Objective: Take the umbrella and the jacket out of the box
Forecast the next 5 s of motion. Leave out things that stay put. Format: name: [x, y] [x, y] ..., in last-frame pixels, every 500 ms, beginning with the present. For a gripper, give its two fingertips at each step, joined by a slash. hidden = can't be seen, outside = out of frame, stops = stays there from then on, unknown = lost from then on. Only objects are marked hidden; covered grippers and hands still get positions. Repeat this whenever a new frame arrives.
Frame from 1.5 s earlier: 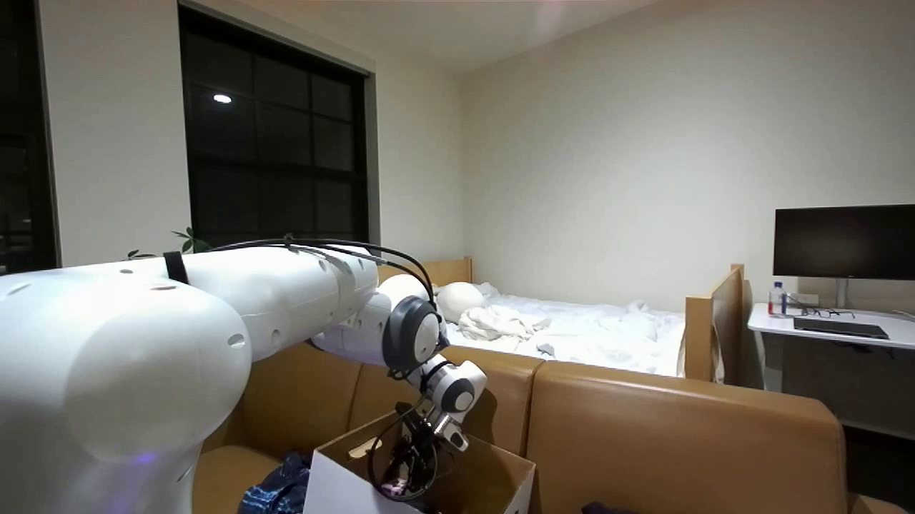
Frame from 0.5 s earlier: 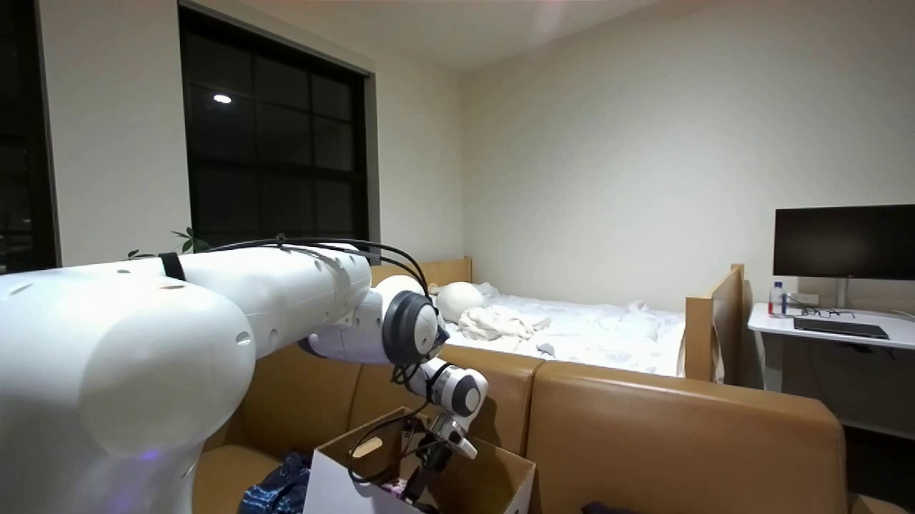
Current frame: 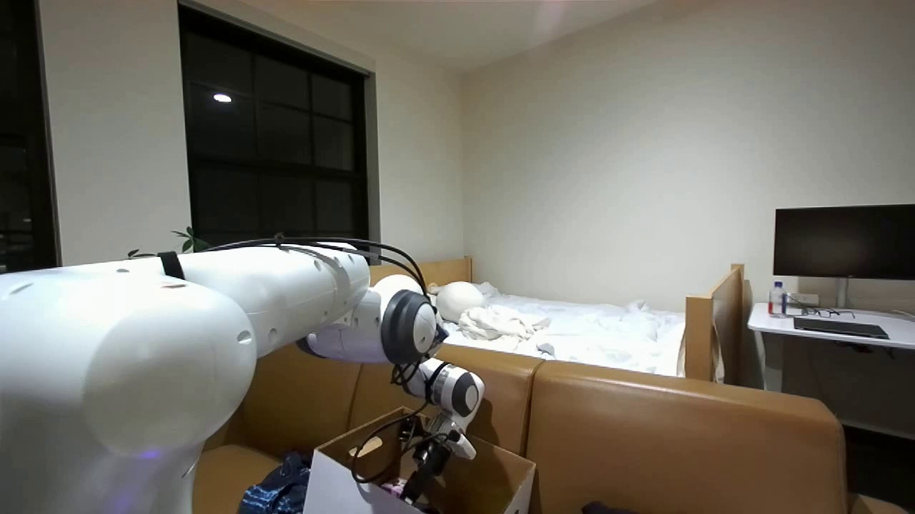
gripper: outside outside outside/[402, 509] outside/[405, 508] outside outside outside stops

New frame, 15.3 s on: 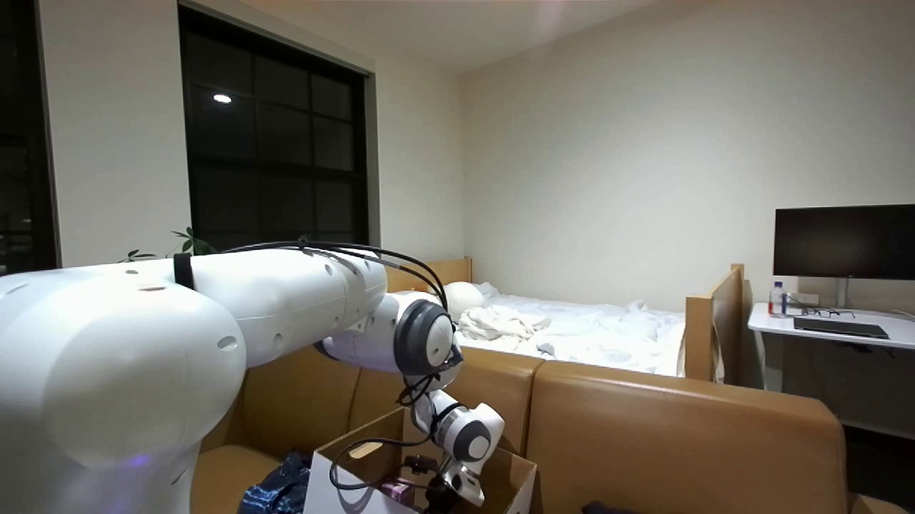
white cardboard box: [417, 477] [417, 477] [412, 477] [402, 478] [396, 478] [397, 479] [397, 480] [399, 479] [403, 478] stops
clear plastic packet: hidden hidden hidden hidden hidden hidden hidden [365, 494] [373, 473] [382, 452] [385, 431]
gripper: outside outside outside outside outside outside outside outside [397, 494]/[398, 493] [412, 463]/[412, 462] [423, 442]/[423, 441]

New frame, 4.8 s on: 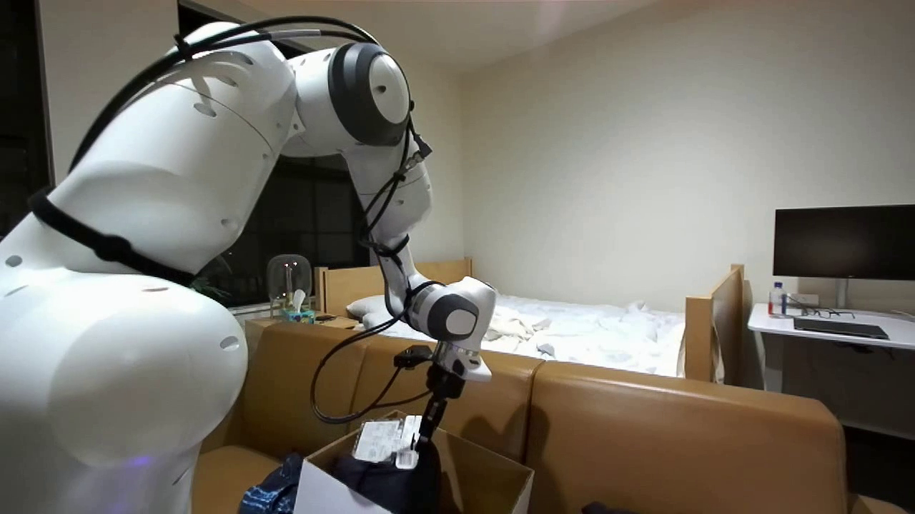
dark jacket with white stripes: [395, 490] [403, 475] [412, 461] [411, 454] [416, 441] [462, 390] [527, 339] [625, 324] [708, 317] [731, 348] [681, 414]
clear plastic packet: [387, 440] [382, 418] [376, 395] [373, 387] [376, 369] [422, 291] [465, 227] [545, 188] [623, 164] [640, 198] [621, 306]
gripper: [420, 451]/[420, 450] [423, 426]/[423, 425] [404, 397]/[405, 397] [397, 375]/[398, 374] [402, 377]/[402, 376] [453, 295]/[454, 293] [505, 217]/[506, 216] [600, 161]/[602, 159] [686, 121]/[689, 119] [697, 155]/[700, 153] [670, 268]/[672, 267]

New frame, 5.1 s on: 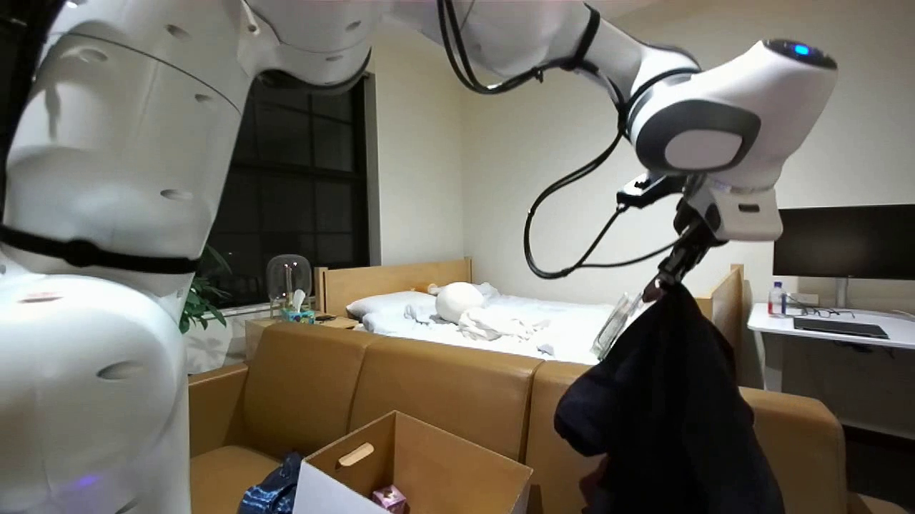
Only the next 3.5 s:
dark jacket with white stripes: [672, 424] [669, 468] [664, 472] stops
clear plastic packet: [618, 323] [612, 428] hidden hidden hidden hidden hidden hidden
gripper: [667, 285]/[669, 284] [651, 392]/[653, 390] [652, 433]/[660, 421] [656, 438]/[667, 411] [669, 442]/[664, 412] [674, 416]/[650, 391] [643, 395]/[606, 380] [629, 394]/[593, 379]

